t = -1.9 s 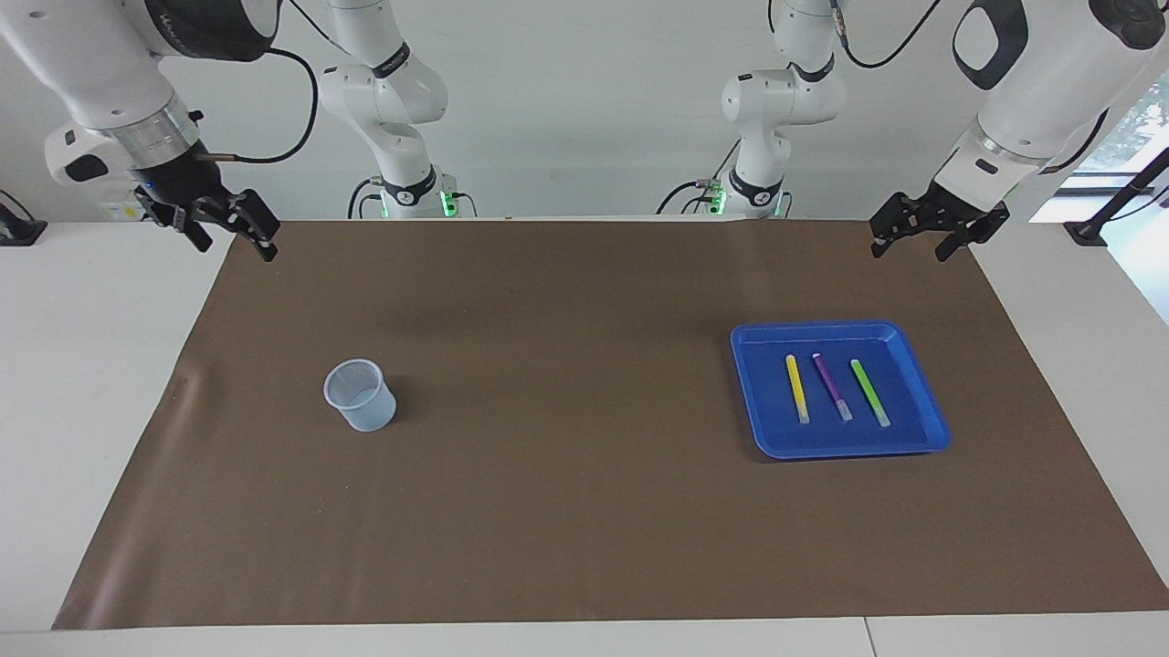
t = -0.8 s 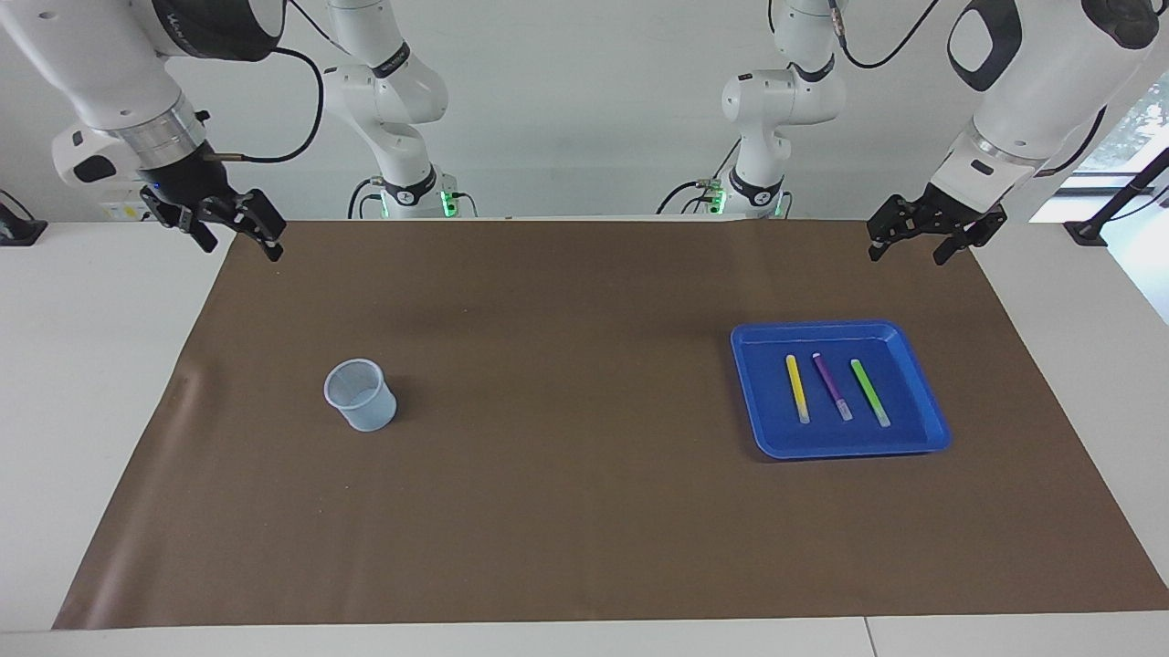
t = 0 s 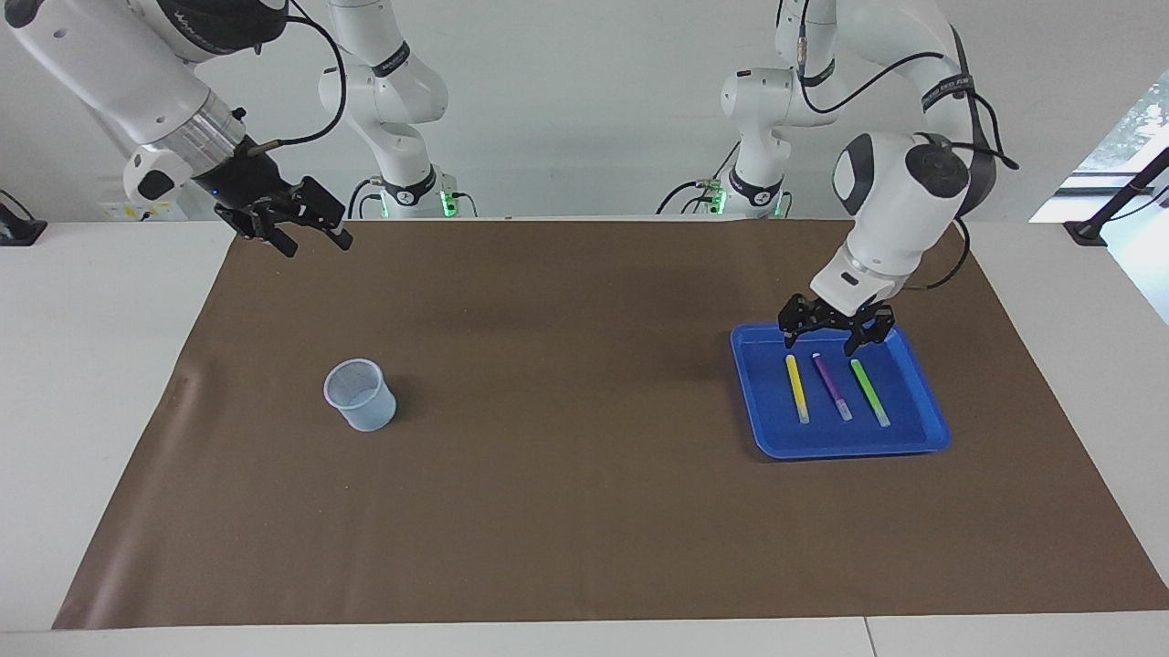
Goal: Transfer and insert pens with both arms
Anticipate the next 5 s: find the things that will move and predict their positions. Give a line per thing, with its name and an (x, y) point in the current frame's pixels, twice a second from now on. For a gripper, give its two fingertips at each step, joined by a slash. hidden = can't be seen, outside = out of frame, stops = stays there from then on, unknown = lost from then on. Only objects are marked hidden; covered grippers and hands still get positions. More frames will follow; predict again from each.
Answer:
yellow pen: (798, 389) (798, 389) (798, 389) (800, 389) (798, 383) (757, 366) (666, 348) (584, 325) (546, 307) stops
robot's left gripper: (791, 346)/(845, 353) (779, 383)/(829, 388) (779, 399)/(819, 403) (795, 405)/(804, 406) (804, 406)/(814, 405) (768, 382)/(776, 380) (672, 368)/(677, 363) (589, 339)/(592, 333) (559, 323)/(563, 317) stops
robot's right gripper: (297, 252)/(348, 245) (355, 263)/(399, 251) (406, 264)/(439, 250) (439, 267)/(465, 256) (464, 271)/(489, 260) (470, 272)/(495, 261) (507, 283)/(526, 272) (515, 294)/(536, 283) (516, 299)/(535, 290) (519, 294)/(537, 286) (513, 297)/(527, 290)

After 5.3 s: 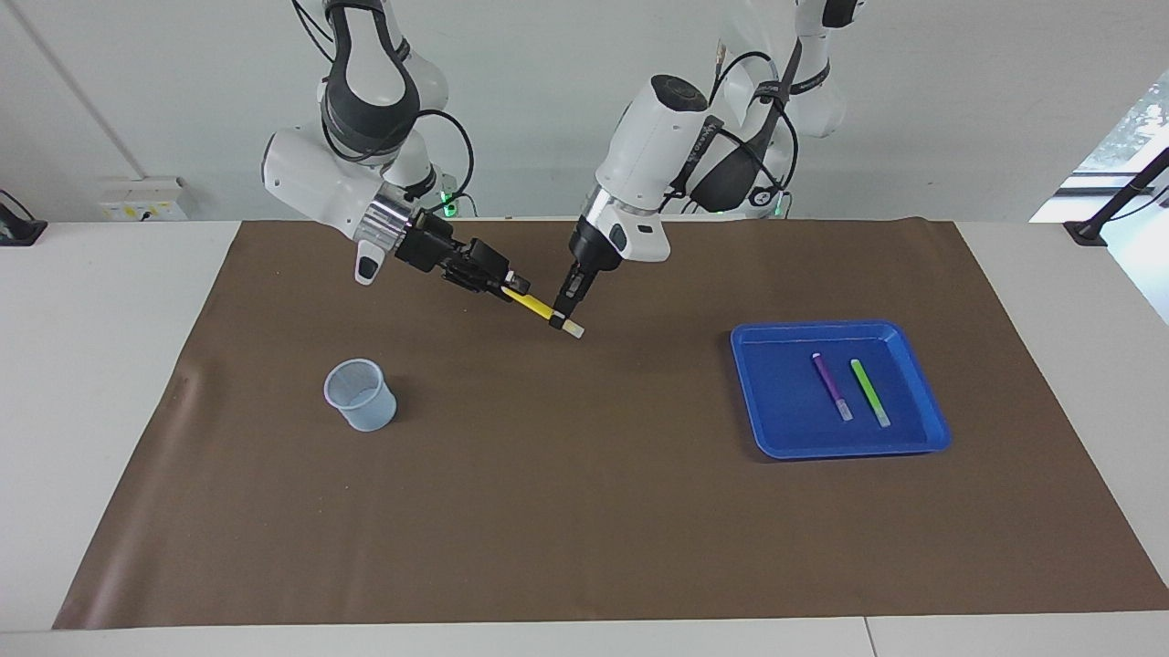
yellow pen: (543, 310) (544, 311) (509, 313) (420, 320) (337, 349) (335, 372) (347, 380) (358, 385) stops
robot's left gripper: (555, 326)/(558, 321) (556, 329)/(559, 323) (556, 333)/(566, 319) (603, 344)/(640, 324) (700, 372)/(745, 362) (799, 381)/(849, 380) (820, 389)/(869, 389) (814, 391)/(847, 390) (829, 391)/(836, 391) (832, 390)/(836, 390) (815, 388)/(852, 387)
robot's right gripper: (514, 296)/(527, 290) (519, 296)/(524, 293) (516, 296)/(521, 293) (393, 296)/(402, 292) (297, 329)/(310, 325) (317, 352)/(328, 348) (333, 363)/(344, 360) (314, 363)/(358, 348) (368, 323)/(415, 304) (447, 299)/(489, 289) (462, 301)/(504, 293)

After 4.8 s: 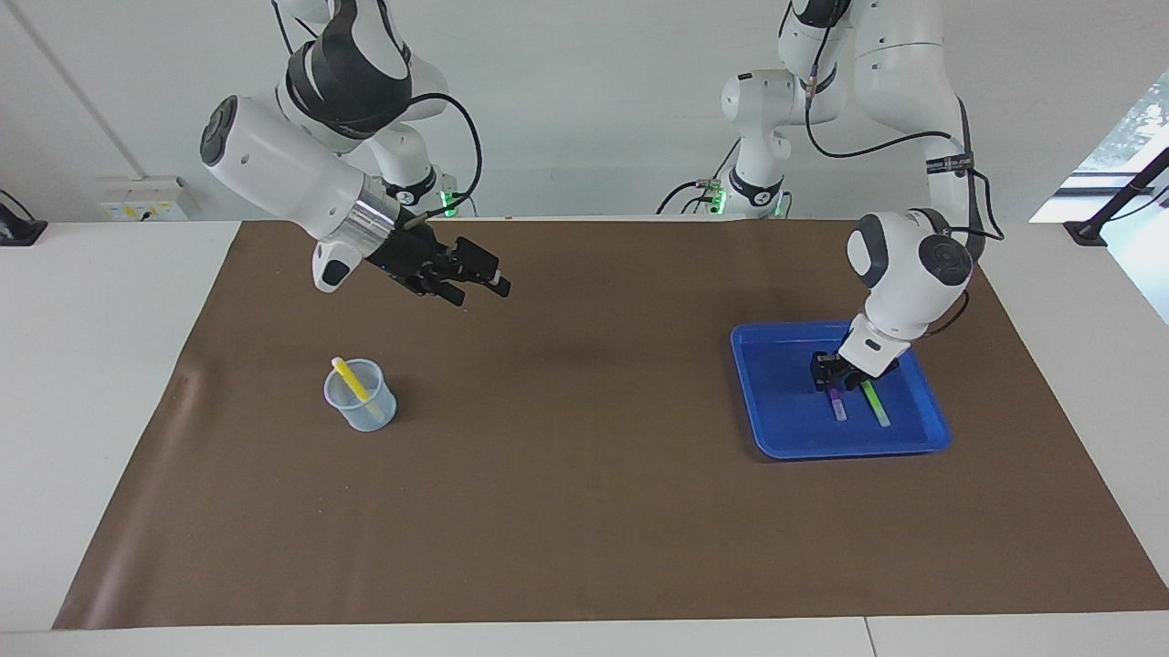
purple pen: (831, 387) (829, 387) (831, 387) (806, 375) (721, 362) (617, 351) (575, 334) (561, 329) stops
robot's left gripper: (820, 389)/(846, 388) (822, 390)/(841, 389) (826, 390)/(834, 390) (817, 376)/(826, 375) (721, 367)/(727, 363) (615, 359)/(618, 354) (574, 342)/(577, 336) (559, 335)/(562, 329) (563, 337)/(566, 331) (563, 337)/(566, 331) (580, 355)/(601, 330)
robot's right gripper: (463, 300)/(506, 291) (462, 301)/(504, 293) (462, 303)/(503, 295) (475, 304)/(515, 297) (507, 307)/(534, 303) (538, 306)/(560, 301) (534, 312)/(556, 306) (533, 315)/(552, 310) stops

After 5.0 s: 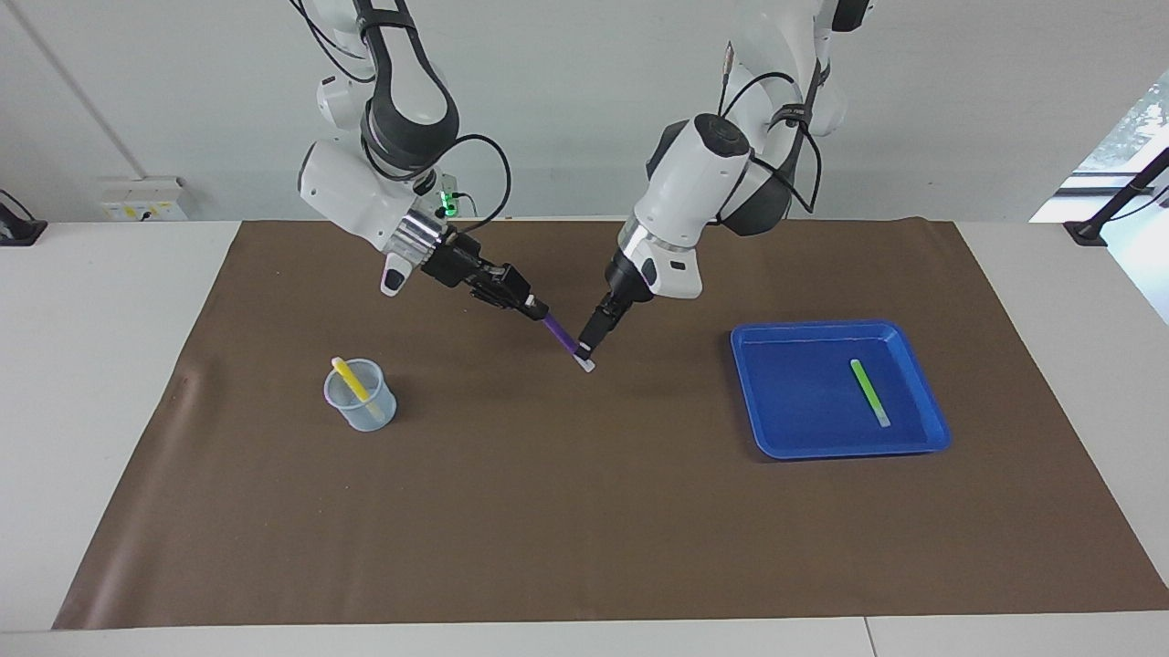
purple pen: (563, 338) (446, 317) (334, 345) (341, 368) (348, 384) stops
green pen: (870, 392) (870, 392) (870, 392) (870, 392) (870, 392) (870, 392) (870, 392) (862, 379) (771, 357) (666, 331) (589, 304)
robot's left gripper: (584, 357)/(606, 330) (678, 385)/(713, 366) (768, 387)/(811, 381) (836, 386)/(884, 387) (848, 388)/(894, 389) (848, 392)/(892, 390) (862, 397)/(874, 395) (860, 383)/(868, 381) (771, 362)/(778, 358) (657, 337)/(661, 331) (582, 311)/(585, 305)
robot's right gripper: (539, 315)/(544, 314) (424, 298)/(433, 296) (315, 325)/(327, 322) (325, 351)/(336, 348) (312, 328)/(361, 313) (396, 235)/(444, 217) (486, 256)/(523, 246) (512, 263)/(547, 254) stops

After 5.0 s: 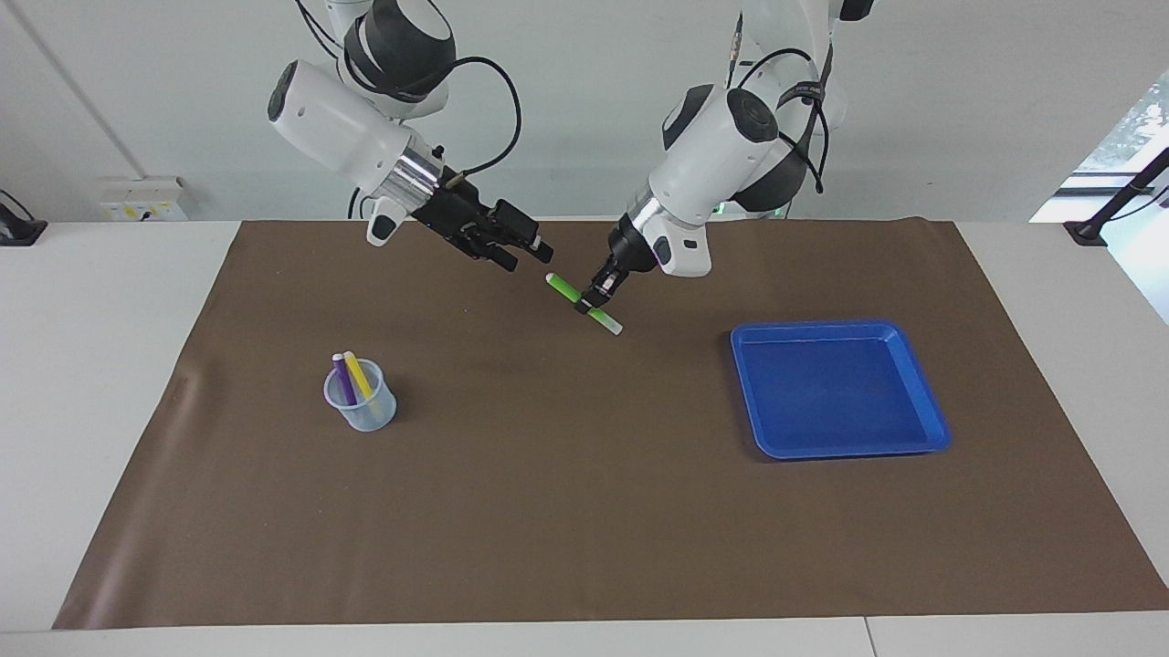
green pen: (584, 303) (558, 294) (544, 292) (544, 294) (544, 294) (546, 294) (510, 290) (390, 297) (338, 331) (342, 356) (350, 399)
robot's left gripper: (580, 310)/(584, 304) (555, 301)/(558, 295) (541, 299)/(543, 293) (541, 300)/(543, 294) (541, 300)/(543, 294) (542, 301)/(544, 295) (547, 313)/(561, 288) (628, 336)/(662, 315) (745, 341)/(786, 329) (827, 319)/(876, 314) (871, 281)/(925, 278)
robot's right gripper: (516, 266)/(549, 258) (510, 275)/(532, 261) (518, 272)/(531, 264) (512, 275)/(523, 268) (512, 275)/(523, 268) (516, 274)/(520, 271) (500, 272)/(506, 269) (367, 275)/(377, 272) (315, 305)/(327, 303) (323, 336)/(335, 333) (294, 336)/(342, 325)

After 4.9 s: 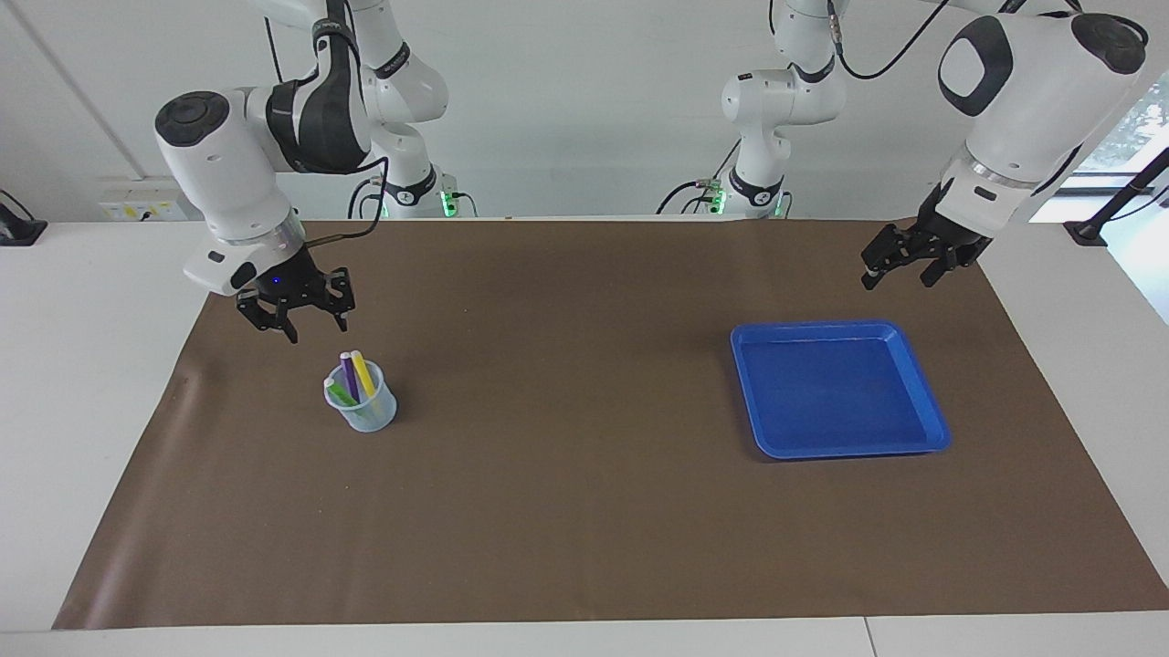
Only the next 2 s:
robot's left gripper: (870, 285)/(924, 282) (871, 255)/(929, 256) stops
robot's right gripper: (298, 338)/(342, 327) (246, 273)/(315, 260) (221, 223)/(289, 214) (217, 229)/(284, 226) (213, 230)/(282, 230)

